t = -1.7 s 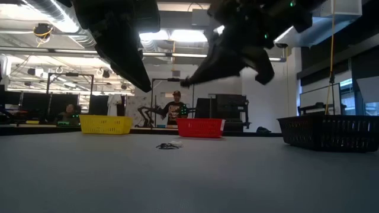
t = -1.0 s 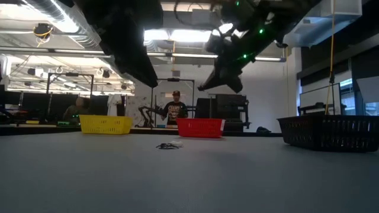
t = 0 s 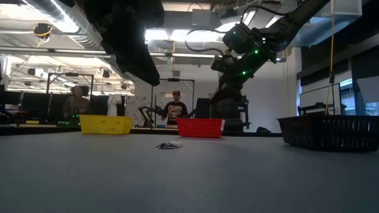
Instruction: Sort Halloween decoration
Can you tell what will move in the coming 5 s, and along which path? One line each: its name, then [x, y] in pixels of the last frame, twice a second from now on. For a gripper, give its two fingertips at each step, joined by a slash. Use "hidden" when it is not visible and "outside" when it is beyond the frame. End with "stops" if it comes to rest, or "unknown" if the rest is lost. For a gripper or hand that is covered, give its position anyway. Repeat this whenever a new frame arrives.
white toy spider: [176, 144] [176, 144] [176, 144] [176, 144] [176, 144] [176, 144] [177, 144] [177, 144] [176, 143] [175, 113] [157, 79]
robot's left gripper: [157, 82]/[156, 78] [158, 83]/[158, 78] [179, 70]/[178, 67] [189, 103]/[189, 101] [183, 134]/[182, 134] [178, 140]/[177, 141] [176, 149]/[174, 150] [174, 150]/[174, 151] [175, 145]/[175, 145] [175, 113]/[175, 113] [159, 80]/[159, 80]

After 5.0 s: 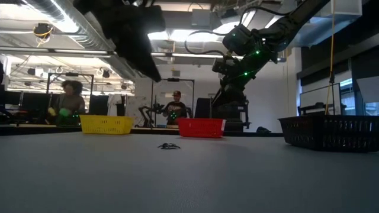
white toy spider: [157, 79] [63, 75] hidden hidden hidden hidden hidden hidden hidden hidden hidden
robot's left gripper: [159, 80]/[159, 80] [67, 75]/[66, 75] outside outside outside outside [19, 68]/[20, 67] [82, 49]/[83, 45] [86, 50]/[87, 46] stops
robot's right gripper: [213, 106]/[213, 103] [213, 106]/[213, 104] [213, 106]/[213, 104] [213, 106]/[213, 104] [213, 106]/[213, 104] [213, 106]/[213, 104] [213, 106]/[213, 103] [201, 101]/[200, 99] [197, 92]/[193, 89] [190, 77]/[184, 77] [182, 112]/[175, 112]

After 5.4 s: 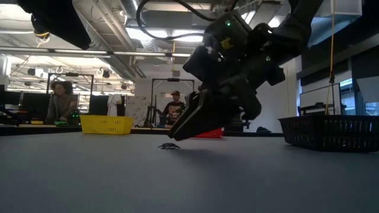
black toy spider: [169, 146] [171, 146] [172, 146] [173, 146] [174, 147] [166, 135] [159, 117] [159, 94] [171, 92] [193, 101] [193, 105]
robot's right gripper: [176, 136]/[170, 134] [172, 147]/[166, 144] [173, 154]/[168, 150] [175, 157]/[172, 155] [172, 151]/[169, 149] [163, 139]/[161, 139] [150, 114]/[149, 115] [154, 92]/[152, 90] [168, 93]/[168, 91] [190, 101]/[191, 100] [192, 102]/[193, 101]

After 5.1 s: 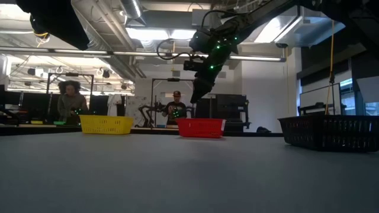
robot's left gripper: [86, 49]/[87, 44] [86, 49]/[87, 44] [86, 49]/[87, 44] [86, 49]/[87, 44] [103, 41]/[105, 38] [160, 23]/[161, 21] outside outside [115, 20]/[115, 20] [101, 32]/[101, 32] [98, 49]/[98, 49]
robot's right gripper: [192, 102]/[193, 101] [192, 102]/[193, 101] [192, 103]/[193, 100] [192, 103]/[193, 100] [196, 105]/[197, 104] [186, 75]/[186, 75] [197, 13]/[197, 13] outside outside [275, 24]/[275, 24] [302, 41]/[302, 41]

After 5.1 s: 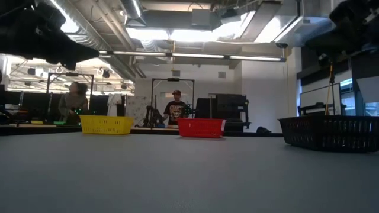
robot's right gripper: [306, 43]/[306, 43] [305, 61]/[305, 61] [301, 53]/[301, 53] [299, 54]/[299, 54] [296, 58]/[296, 58] [291, 69]/[291, 69] stops

